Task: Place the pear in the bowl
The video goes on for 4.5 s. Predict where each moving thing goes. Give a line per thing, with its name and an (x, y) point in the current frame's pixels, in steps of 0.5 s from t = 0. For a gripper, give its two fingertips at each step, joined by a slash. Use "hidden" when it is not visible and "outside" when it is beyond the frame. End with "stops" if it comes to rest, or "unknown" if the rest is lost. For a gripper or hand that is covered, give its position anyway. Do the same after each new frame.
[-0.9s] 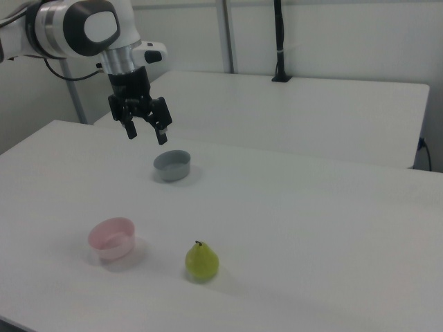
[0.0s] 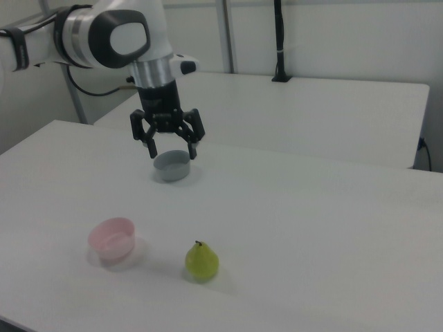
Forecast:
green pear: (201, 261) (201, 261) (191, 251) (172, 231) (154, 212) (137, 221) (121, 229) (107, 237) stops
gripper: (192, 157)/(156, 156) (198, 219)/(160, 217) (218, 261)/(183, 259) (217, 260)/(187, 259) (169, 216)/(142, 215) (124, 219)/(100, 219) (120, 229)/(97, 229) (125, 220)/(96, 220) (150, 164)/(122, 162) (153, 142)/(125, 136)

